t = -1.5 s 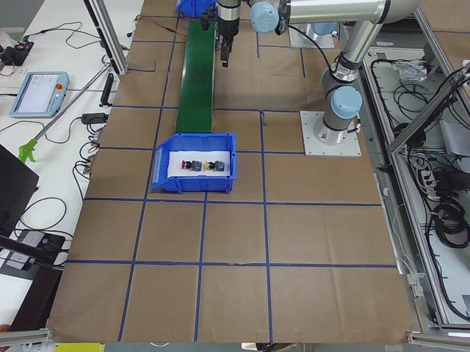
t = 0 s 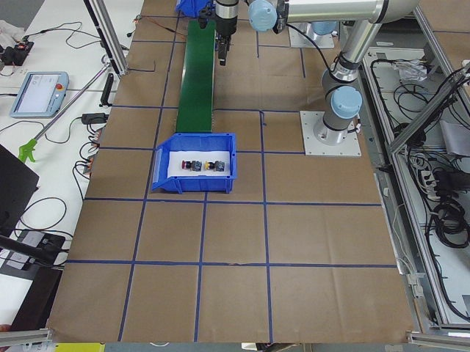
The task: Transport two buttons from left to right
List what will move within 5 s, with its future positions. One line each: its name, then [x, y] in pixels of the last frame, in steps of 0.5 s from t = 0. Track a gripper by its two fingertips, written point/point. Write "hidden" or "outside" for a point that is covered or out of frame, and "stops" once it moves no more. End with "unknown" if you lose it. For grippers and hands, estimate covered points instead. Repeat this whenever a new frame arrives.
robot's left gripper: [223, 65]/[227, 51] [225, 66]/[227, 52] [223, 75]/[222, 59] [219, 98]/[218, 80] [217, 126]/[217, 107] [211, 148]/[213, 128] [211, 162]/[214, 143] [211, 170]/[214, 151] [211, 174]/[214, 156] [217, 173]/[218, 155] [218, 171]/[218, 163]

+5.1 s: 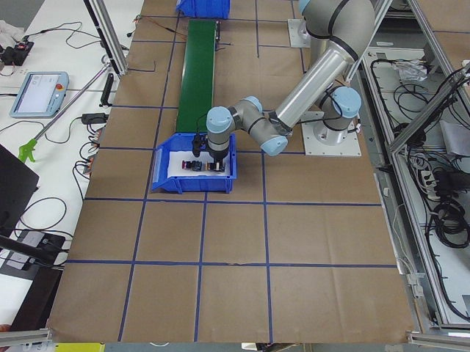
yellow push button: [214, 166] [208, 153] [202, 140] [197, 122] [193, 96] [195, 98] [195, 99] [195, 100] [195, 101] [195, 98] hidden
robot's left gripper: [218, 171]/[218, 164] [215, 168]/[215, 160] [210, 151]/[211, 143] [197, 121]/[198, 113] [197, 99]/[198, 93] [199, 105]/[200, 99] [198, 111]/[199, 105] [197, 111]/[198, 97] [194, 97]/[196, 82] [191, 92]/[194, 77] [189, 119]/[192, 102]

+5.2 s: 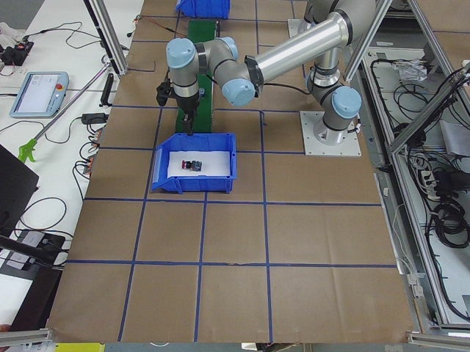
yellow push button: hidden hidden [197, 83] [197, 81] [197, 78] [197, 76] [197, 72] [198, 69] [198, 65] hidden hidden
red push button: [192, 166] [192, 166] [192, 166] [192, 166] [192, 166] [192, 165] [192, 158] [192, 151] [192, 142] [191, 127] [192, 114]
robot's left gripper: [191, 138]/[195, 120] [194, 158]/[198, 139] [189, 165]/[193, 147] [190, 171]/[194, 152] [190, 175]/[194, 157] [190, 174]/[193, 158] [188, 169]/[190, 161] [188, 160]/[190, 152] [193, 146]/[195, 137] [192, 137]/[194, 128] [191, 111]/[191, 103]
robot's right gripper: outside outside outside outside outside outside outside outside outside outside [222, 4]/outside

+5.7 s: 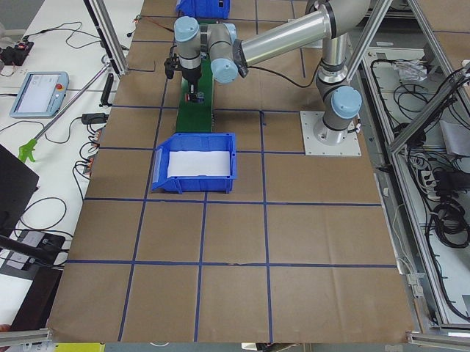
red push button: [195, 97] [195, 102] [195, 106] [195, 106] [196, 104] [196, 101] [196, 98] [196, 94] [197, 91] [197, 88] [197, 85]
robot's left gripper: [195, 101]/[195, 94] [195, 107]/[196, 100] [195, 112]/[196, 105] [195, 114]/[196, 101] [194, 107]/[196, 92] [203, 91]/[205, 76] [221, 74]/[222, 59] [226, 70]/[227, 55] [225, 68]/[226, 53] stops
robot's right gripper: [222, 7]/outside [221, 14]/[221, 4] [217, 21]/[218, 11] [208, 25]/[209, 15] [203, 29]/[205, 20] [201, 33]/[203, 25] [201, 36]/[205, 28] [202, 37]/[206, 29] [204, 39]/[207, 30] [202, 33]/[203, 28] outside

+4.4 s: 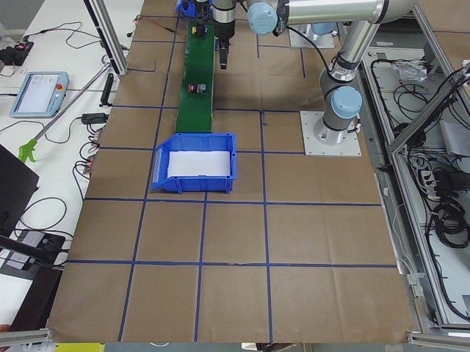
red push button: [197, 89] [197, 86] [197, 82] [198, 80] [198, 77] [198, 72] [199, 70] [199, 67] [199, 63] [199, 60] [199, 56]
robot's right gripper: [204, 36]/[205, 31] [201, 9]/[202, 5] outside outside outside outside [219, 2]/outside outside outside outside outside

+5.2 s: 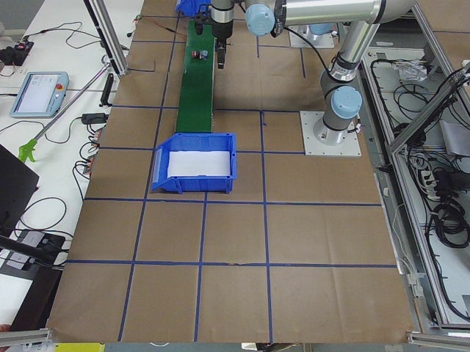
red push button: [200, 55] [200, 52] [200, 49] [200, 46] [201, 43] [201, 40] [201, 38] [201, 35] [201, 33] stops
robot's right gripper: outside [200, 5]/outside [203, 9]/[206, 1] [204, 13]/[207, 4] [203, 14]/[206, 5] [203, 19]/[206, 10] [201, 25]/[203, 17] [199, 32]/[202, 23] [200, 35]/[203, 26] [202, 36]/[204, 30] [201, 29]/[202, 25]

